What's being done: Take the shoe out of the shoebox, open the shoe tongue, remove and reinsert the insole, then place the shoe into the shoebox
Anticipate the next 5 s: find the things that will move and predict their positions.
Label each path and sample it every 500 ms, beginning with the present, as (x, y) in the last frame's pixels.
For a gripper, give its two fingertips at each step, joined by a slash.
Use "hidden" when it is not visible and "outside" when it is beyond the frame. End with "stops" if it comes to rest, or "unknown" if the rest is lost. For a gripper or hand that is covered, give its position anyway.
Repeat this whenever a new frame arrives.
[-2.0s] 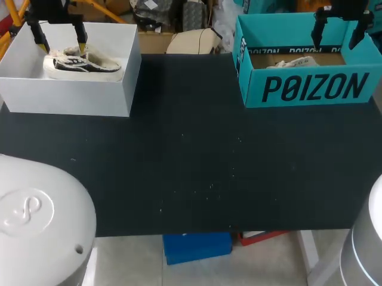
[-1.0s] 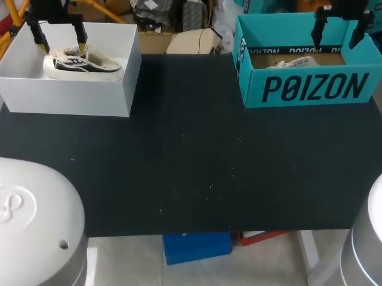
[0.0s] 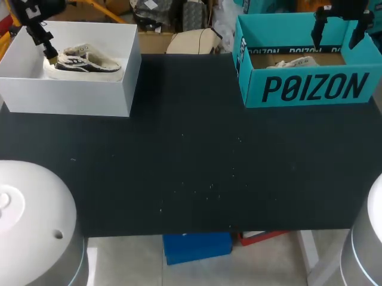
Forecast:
black and white canvas shoe: (83, 64) (83, 64) (83, 64) (83, 64) (83, 64) (83, 61) (87, 48) (112, 39) (152, 54) (175, 89) (184, 120)
robot's left gripper: (41, 45)/(54, 62) (52, 43)/(51, 61) (70, 47)/(62, 61) (81, 54)/(76, 65) (88, 69)/(85, 76) (87, 70)/(87, 71) (90, 53)/(89, 54) (123, 40)/(123, 41) (166, 59)/(166, 61) (186, 96)/(186, 98) (194, 129)/(194, 130)

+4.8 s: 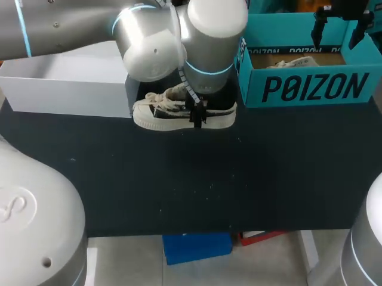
black and white canvas shoe: (185, 110) (184, 134) (184, 145) stops
robot's left gripper: (195, 118)/(195, 119) (193, 142)/(193, 143) (194, 148)/(193, 159) (188, 115)/(184, 142) (165, 104)/(156, 130) (162, 105)/(153, 130) (163, 90)/(158, 115) (163, 99)/(157, 123) (158, 116)/(155, 140) (153, 121)/(151, 147) (152, 119)/(150, 144)

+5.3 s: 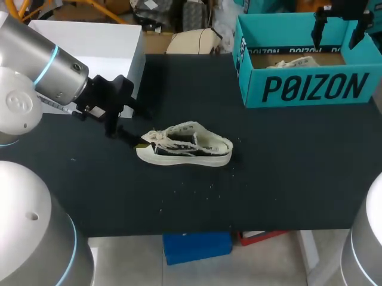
robot's right gripper: (317, 49)/(347, 48) (317, 49)/(347, 48) (317, 49)/(347, 48) (292, 62)/(317, 53) (290, 70)/(305, 53) (276, 87)/(278, 63) (267, 105)/(266, 80) (248, 132)/(251, 106) (231, 147)/(236, 122) (223, 154)/(227, 130) (217, 161)/(220, 138)

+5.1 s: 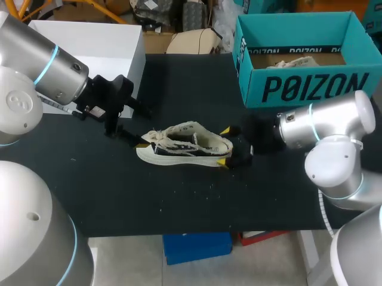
robot's left gripper: (152, 119)/(149, 144) (152, 119)/(149, 144) (150, 116)/(150, 141) (153, 115)/(163, 139) (153, 116)/(168, 137) (157, 120)/(182, 134) (160, 122)/(190, 131) (164, 121)/(194, 131) (171, 114)/(200, 125) (176, 122)/(205, 133) (178, 129)/(206, 140)

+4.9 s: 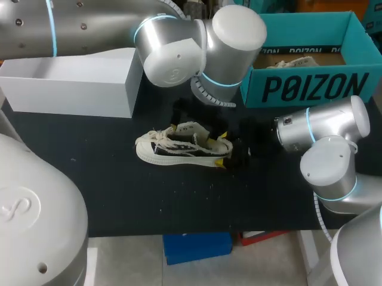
robot's left gripper: (176, 128)/(205, 139) (178, 134)/(204, 146) (173, 135)/(194, 145) (185, 138)/(186, 139) (191, 130)/(191, 130) (181, 129)/(182, 130) (165, 128)/(166, 128) (152, 134)/(153, 134) (142, 135)/(150, 138) (122, 132)/(150, 142) (116, 136)/(143, 146)

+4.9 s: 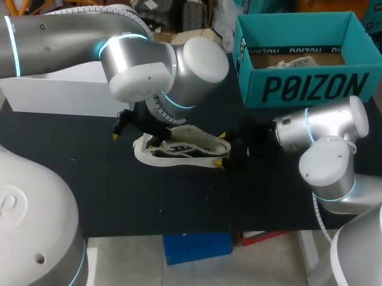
robot's left gripper: (116, 136)/(144, 146) (128, 124)/(156, 135) (171, 108)/(180, 115) (188, 113)/(188, 113) (182, 122)/(182, 122) (186, 122)/(186, 122) (185, 124)/(185, 124) (187, 131)/(187, 131) (193, 141)/(193, 141) (195, 155)/(195, 155) (195, 160)/(195, 160)

